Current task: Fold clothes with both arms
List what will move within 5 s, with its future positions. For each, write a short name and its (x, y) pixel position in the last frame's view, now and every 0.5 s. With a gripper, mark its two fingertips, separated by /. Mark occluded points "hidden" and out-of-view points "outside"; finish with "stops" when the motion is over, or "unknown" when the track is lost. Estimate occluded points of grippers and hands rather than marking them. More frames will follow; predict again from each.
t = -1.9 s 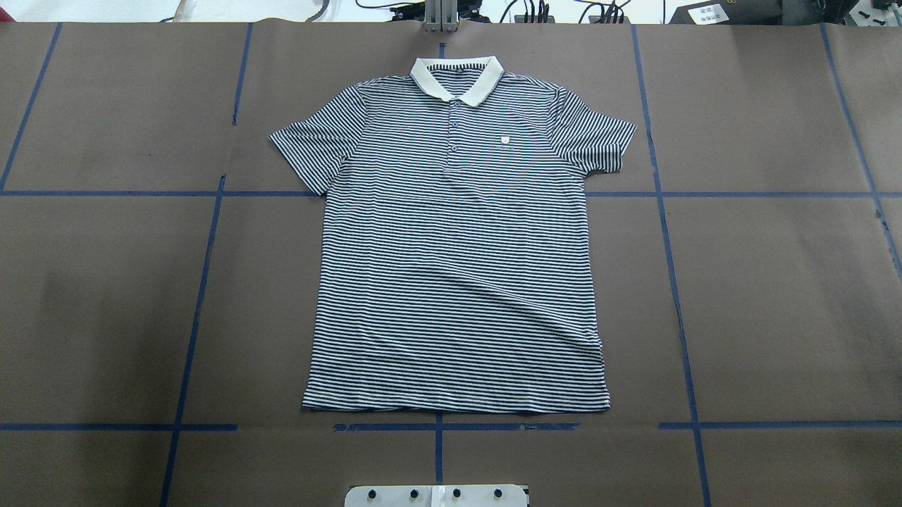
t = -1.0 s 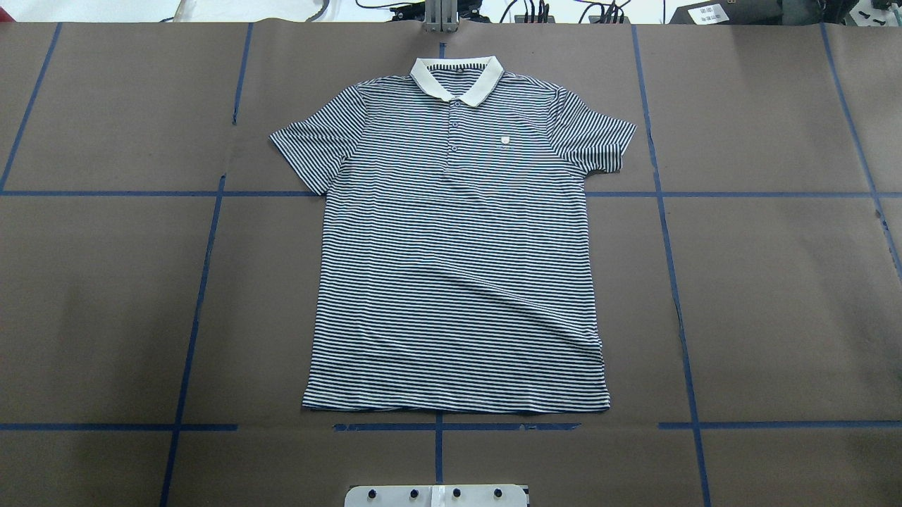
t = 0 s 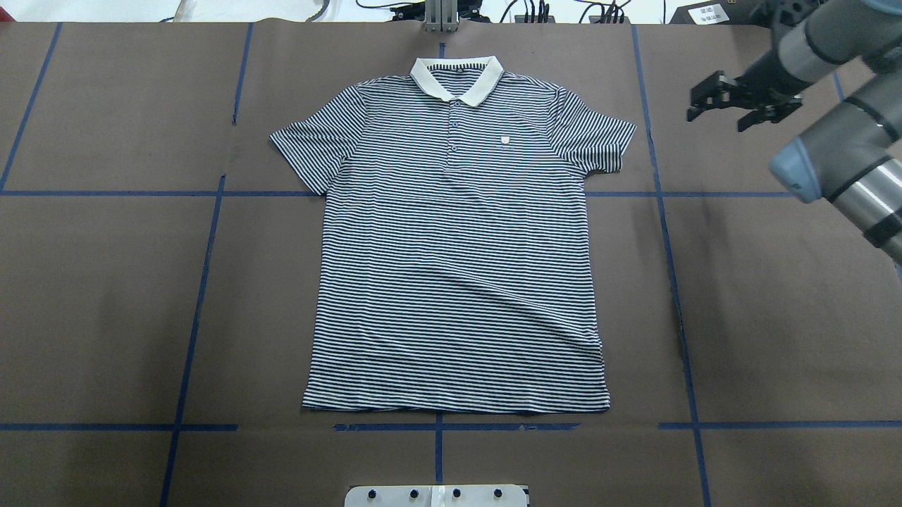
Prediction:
robot's left gripper: outside outside outside outside outside outside outside outside/(33, 133) (141, 124)/(192, 118) (240, 123)/(281, 119) (261, 139)/(293, 137)
robot's right gripper: (693, 119)/(739, 129) (624, 99)/(665, 115) (609, 111)/(645, 125) (621, 123)/(634, 128) (602, 121)/(602, 121) (524, 125)/(524, 125) (502, 120)/(507, 122) (481, 103)/(514, 118) (497, 114)/(541, 135) (523, 128)/(567, 149) (525, 129)/(569, 151)

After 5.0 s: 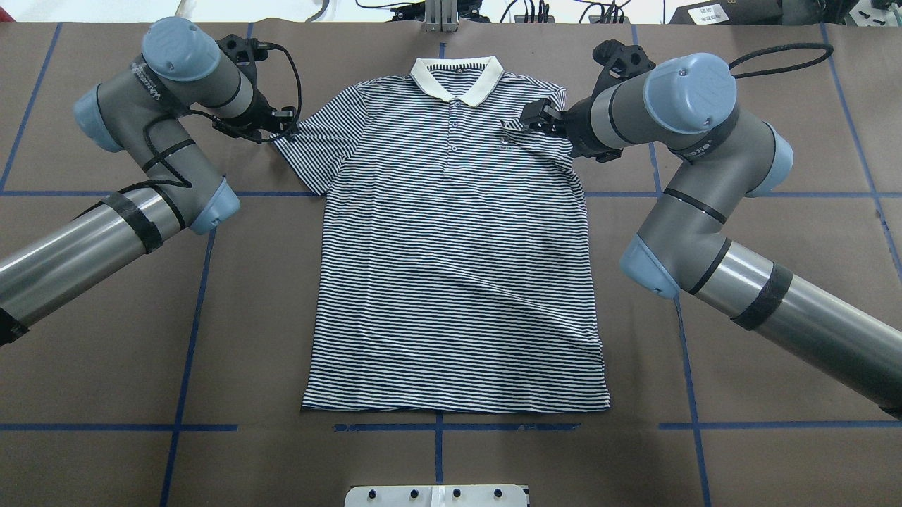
robot's left gripper: (261, 139)/(293, 138) (270, 143)/(287, 142) (303, 125)/(303, 125) (348, 119)/(348, 118) (375, 123)/(376, 123) (376, 134)/(404, 130) (355, 150)/(394, 144) (350, 144)/(389, 138) (344, 134)/(383, 129) stops
robot's right gripper: (525, 129)/(569, 151) (526, 129)/(570, 151) (526, 129)/(571, 151) (527, 131)/(571, 152) (531, 134)/(575, 156) (549, 149)/(593, 171) (536, 219)/(580, 246) (556, 309)/(599, 344) (576, 353)/(614, 387) (589, 374)/(617, 398) (595, 390)/(604, 398)

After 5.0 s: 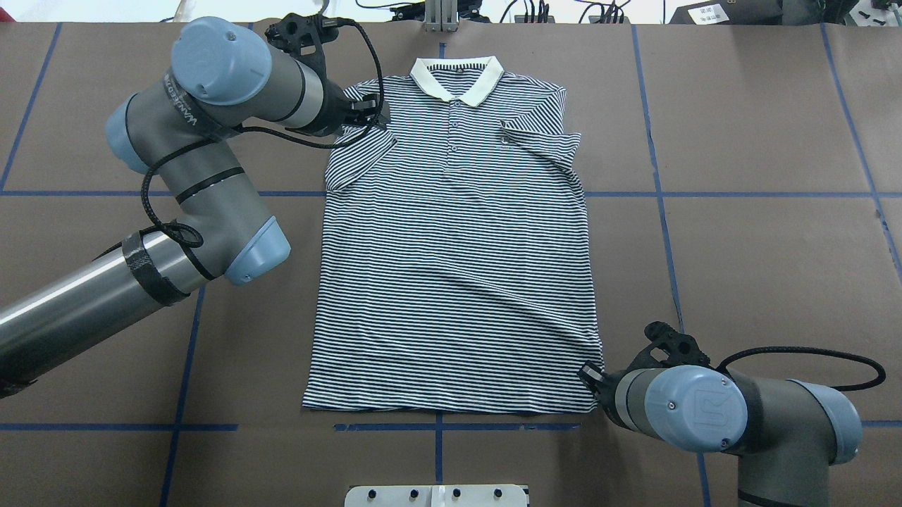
striped polo shirt: (455, 245) (455, 246) (457, 251) (457, 251) (457, 251) (457, 251) (457, 253) (463, 273) (466, 255) (464, 216) (464, 206)
robot's left gripper: (343, 129)/(383, 123) (332, 162)/(371, 154) (341, 326)/(381, 313) (307, 383)/(348, 370) (295, 390)/(338, 377) (303, 393)/(331, 385) (315, 404)/(316, 404) (324, 442)/(325, 442) (328, 355)/(329, 354) (321, 207)/(322, 207) (320, 155)/(321, 154)
robot's right gripper: (596, 391)/(602, 397) (599, 400)/(600, 401) (600, 410)/(601, 410) (600, 410)/(601, 411) (599, 410)/(600, 411) (598, 411)/(599, 411) (599, 412)/(600, 412) (622, 434)/(623, 435) (616, 323)/(617, 324) (594, 182)/(594, 182) (591, 123)/(592, 123)

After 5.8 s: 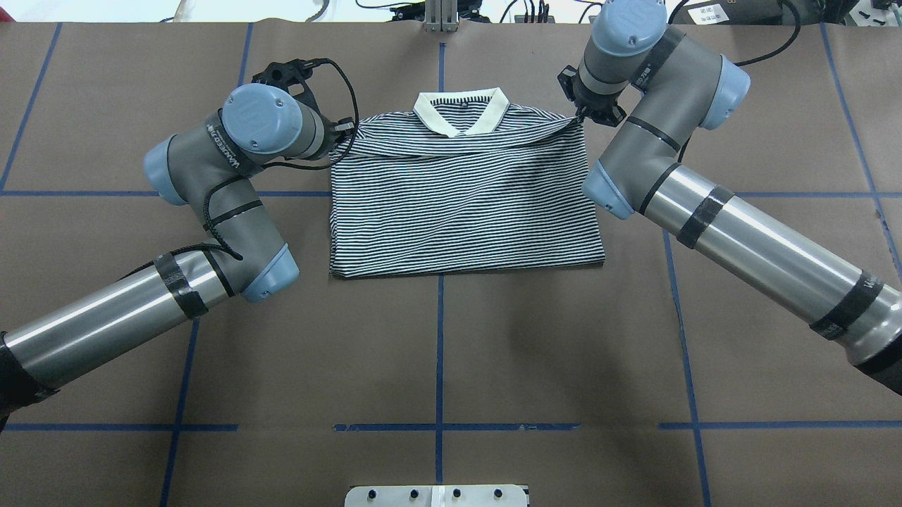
striped polo shirt: (464, 190) (464, 190) (464, 190) (464, 190) (464, 190) (471, 203) (481, 221) (495, 258) (515, 325) (515, 331) (514, 332)
robot's left gripper: (332, 143)/(333, 142) (313, 113)/(323, 109) (310, 110)/(326, 104) (307, 114)/(323, 108) (306, 116)/(322, 109) (307, 115)/(324, 108) (311, 113)/(328, 106) (328, 141)/(345, 133) (334, 219)/(353, 208) (335, 279)/(362, 266) (340, 298)/(369, 285)
robot's right gripper: (580, 114)/(582, 116) (570, 103)/(588, 118) (578, 109)/(602, 130) (586, 187)/(614, 212) (580, 228)/(607, 250) (584, 242)/(601, 256) (597, 278)/(598, 279) (601, 378)/(602, 378) (598, 470)/(600, 471) (584, 435)/(624, 463) (586, 363)/(636, 407)

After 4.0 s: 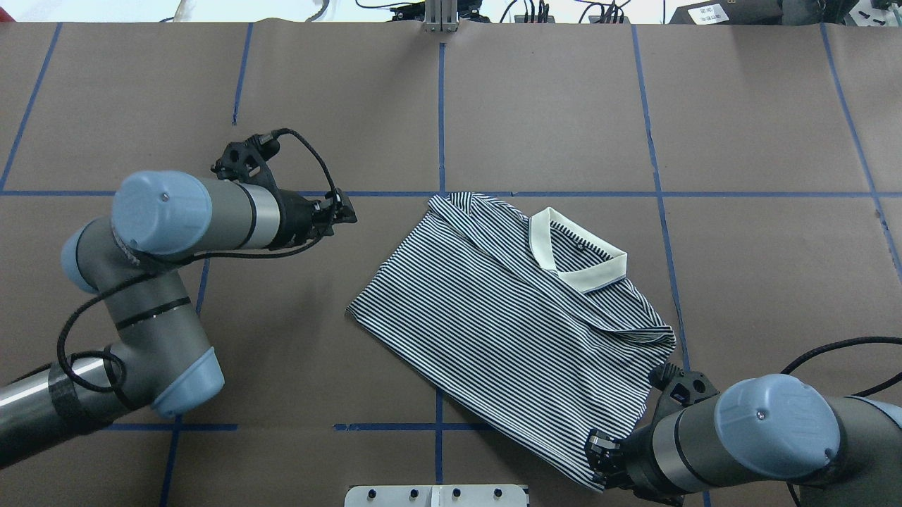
striped polo shirt: (516, 330) (515, 331) (514, 332) (514, 332) (511, 331) (492, 314) (453, 269) (436, 247) stops
robot's left gripper: (334, 224)/(354, 213) (336, 280)/(363, 268) (340, 300)/(370, 287) (342, 309)/(367, 299) (352, 297)/(353, 296) (334, 239)/(334, 238) (344, 135)/(345, 135) (352, 105)/(361, 103) (313, 135)/(340, 130) (301, 148)/(328, 143) (302, 150)/(329, 144)
robot's right gripper: (598, 473)/(600, 474) (583, 428)/(626, 459) (586, 362)/(636, 405) (588, 354)/(638, 398) (589, 354)/(639, 398) (592, 341)/(640, 385) (600, 250)/(640, 298) (567, 189)/(606, 233) (514, 175)/(557, 209) (474, 233)/(520, 259) (473, 287)/(524, 295)

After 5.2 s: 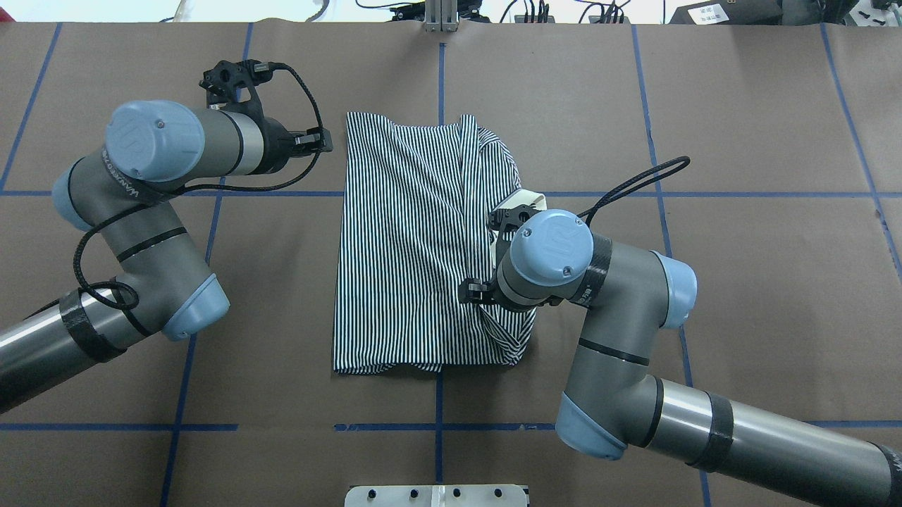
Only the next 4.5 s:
robot's right gripper: (476, 302)/(528, 303) (481, 327)/(530, 318) (493, 332)/(510, 329) (508, 334)/(508, 334) (532, 347)/(532, 347) (524, 353)/(547, 348) (499, 285)/(552, 275) (478, 208)/(528, 199) (459, 187)/(507, 179) (455, 202)/(503, 194)

